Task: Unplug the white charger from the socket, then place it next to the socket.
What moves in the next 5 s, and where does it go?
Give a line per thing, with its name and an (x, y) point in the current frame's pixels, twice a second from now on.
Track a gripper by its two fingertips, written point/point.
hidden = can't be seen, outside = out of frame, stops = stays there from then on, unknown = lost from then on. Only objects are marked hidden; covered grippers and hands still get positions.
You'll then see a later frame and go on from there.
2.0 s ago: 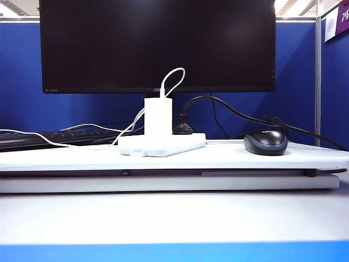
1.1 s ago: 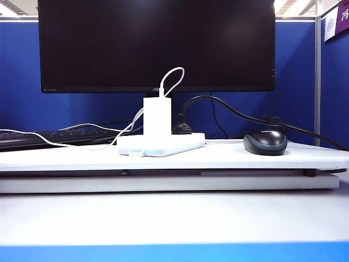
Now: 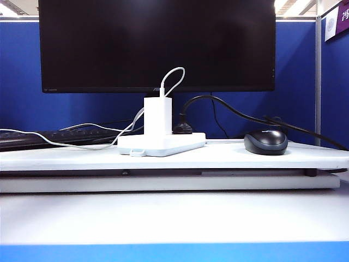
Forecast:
robot's left gripper: outside (104, 24)/(104, 24) (111, 52)/(111, 52) (115, 63)/(115, 63) (116, 63)/(116, 63) (117, 69)/(117, 69) (123, 85)/(123, 85) (132, 85)/(132, 85) (149, 111)/(149, 111) (147, 127)/(147, 127) (146, 127)/(146, 127)
robot's right gripper: outside (203, 22)/(204, 23) (175, 46)/(197, 57) (167, 77)/(187, 85) (147, 85)/(167, 92) (147, 98)/(163, 101) (146, 109)/(162, 111) (151, 112)/(161, 113) (150, 112)/(160, 113) (149, 112)/(158, 112) (148, 110)/(157, 110)

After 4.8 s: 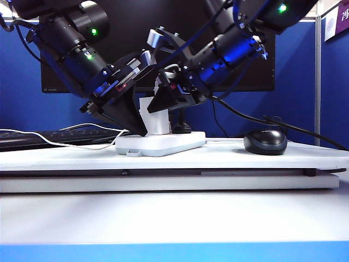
white charger: (154, 116) (155, 115) (160, 114) (163, 113) (162, 110) (161, 110) (158, 112) (156, 114) stops
white power strip: (160, 143) (162, 142) (166, 142) (170, 141) (168, 138) (167, 138) (164, 141) stops
robot's left gripper: (146, 127)/(146, 127) (146, 127)/(146, 127) (150, 128)/(150, 128) (151, 129)/(151, 129) (151, 123)/(151, 123) (143, 114)/(143, 114) (138, 119)/(138, 119) (140, 118)/(140, 118) (154, 126)/(154, 126) (155, 127)/(155, 127) (151, 130)/(151, 130)
robot's right gripper: (147, 110)/(157, 110) (149, 109)/(158, 109) (154, 106)/(164, 105) (155, 106)/(165, 106) (154, 105)/(164, 105) (151, 99)/(161, 100) (148, 106)/(157, 107) stops

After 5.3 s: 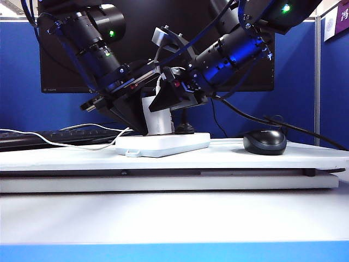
white charger: (156, 115) (157, 115) (157, 115) (157, 115) (158, 115) (160, 108) (162, 93) (160, 89) (157, 83) (154, 82) (147, 69)
robot's left gripper: (145, 131)/(145, 131) (143, 133)/(143, 133) (144, 136)/(144, 136) (146, 136)/(146, 136) (146, 136)/(146, 136) (147, 136)/(147, 136) (147, 137)/(147, 137) (138, 128)/(138, 128) (135, 94)/(135, 94) outside outside
robot's right gripper: (147, 107)/(156, 108) (147, 108)/(156, 109) (146, 108)/(155, 108) (148, 106)/(157, 106) (149, 105)/(159, 106) (151, 103)/(160, 104) (153, 80)/(162, 82) (152, 80)/(162, 82) (152, 76)/(161, 78) (148, 74)/(157, 77) (144, 57)/(154, 65)

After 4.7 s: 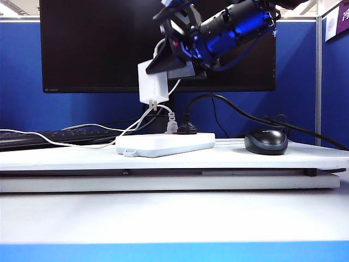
white charger: (153, 82) (143, 60) (124, 83) (121, 103) (123, 123) (111, 133) (105, 139) stops
robot's right gripper: (147, 72)/(157, 77) (140, 48)/(149, 57) (122, 59)/(133, 67) (116, 94)/(129, 100) (109, 104)/(134, 117) (113, 89)/(138, 103) (119, 107)/(146, 117) (140, 112)/(165, 118) (150, 94)/(175, 101) outside outside

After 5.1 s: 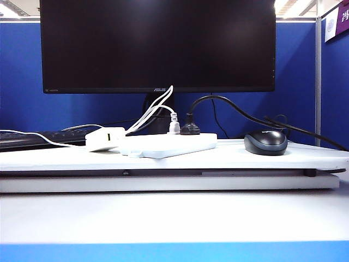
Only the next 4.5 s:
robot's left gripper: outside outside (4, 94)/(4, 94) outside outside outside outside outside outside outside
robot's right gripper: outside (277, 71)/(279, 71) (302, 135)/(304, 134) (321, 173)/(322, 173) (326, 174)/(327, 174) (337, 189)/(339, 188) (331, 140)/(333, 140) outside outside outside

